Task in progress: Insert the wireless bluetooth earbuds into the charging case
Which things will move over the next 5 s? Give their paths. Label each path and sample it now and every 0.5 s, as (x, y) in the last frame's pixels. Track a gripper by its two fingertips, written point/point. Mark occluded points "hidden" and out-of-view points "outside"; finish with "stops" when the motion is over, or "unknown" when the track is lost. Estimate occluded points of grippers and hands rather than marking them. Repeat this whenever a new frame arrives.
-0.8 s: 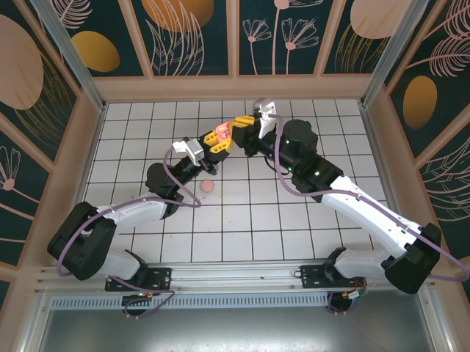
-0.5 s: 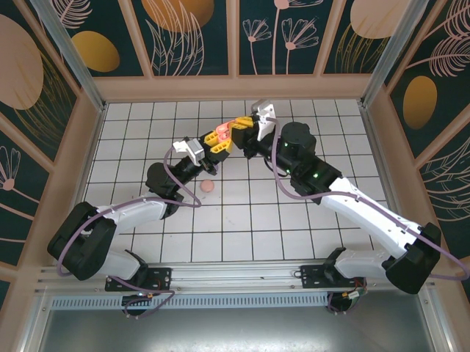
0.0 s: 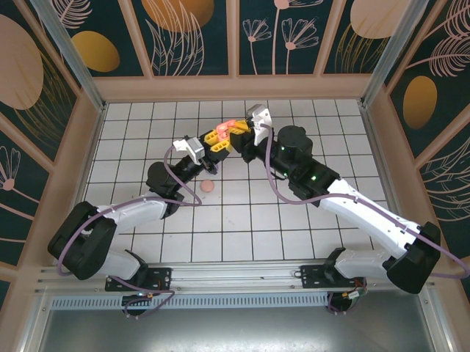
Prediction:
pink earbud charging case: (226, 129) (227, 129) (228, 128) (229, 126) (231, 126) (232, 127) (238, 139) (240, 144) (240, 148) (241, 145) (244, 141)
pink earbud: (231, 129) (231, 129) (233, 128) (235, 127) (236, 127) (238, 128) (243, 141) (245, 146) hidden hidden hidden
robot's left gripper: (227, 133)/(231, 138) (229, 133)/(232, 138) (229, 131)/(233, 136) (229, 129)/(233, 134) (231, 130)/(235, 134) (232, 130)/(236, 135) (237, 141)/(241, 146) (239, 146)/(242, 151) (241, 147)/(244, 152) (242, 144)/(245, 148) (241, 141)/(245, 145)
robot's right gripper: (229, 129)/(235, 126) (229, 130)/(237, 124) (230, 129)/(243, 121) (230, 131)/(246, 121) (234, 132)/(252, 121) (254, 109)/(270, 104) (251, 101)/(252, 101) (238, 114)/(238, 114) (234, 133)/(234, 133) (250, 138)/(250, 138) (269, 134)/(276, 135)

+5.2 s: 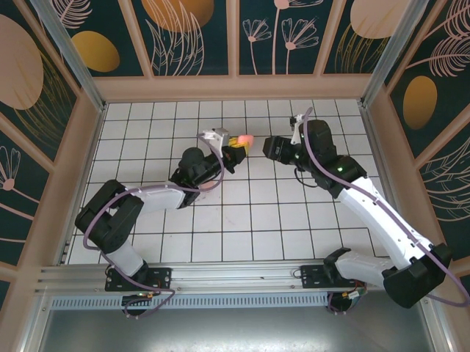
pink earbud charging case: (245, 140) (247, 153) (246, 161) (241, 167) (240, 167) stops
robot's left gripper: (244, 141)/(247, 143) (247, 158)/(250, 158) (245, 164)/(249, 164) (240, 167)/(246, 166) (232, 169)/(241, 169) (227, 164)/(239, 164) (206, 135)/(229, 136) (152, 152)/(182, 153) (126, 163)/(155, 160) (129, 165)/(157, 163) (127, 161)/(153, 158)
robot's right gripper: (267, 143)/(281, 145) (274, 142)/(291, 146) (276, 144)/(293, 148) (276, 144)/(293, 148) (277, 144)/(294, 149) (276, 143)/(294, 148) (279, 143)/(305, 148) (305, 143)/(333, 151) (323, 158)/(348, 169) (329, 159)/(353, 168) (321, 158)/(346, 163)

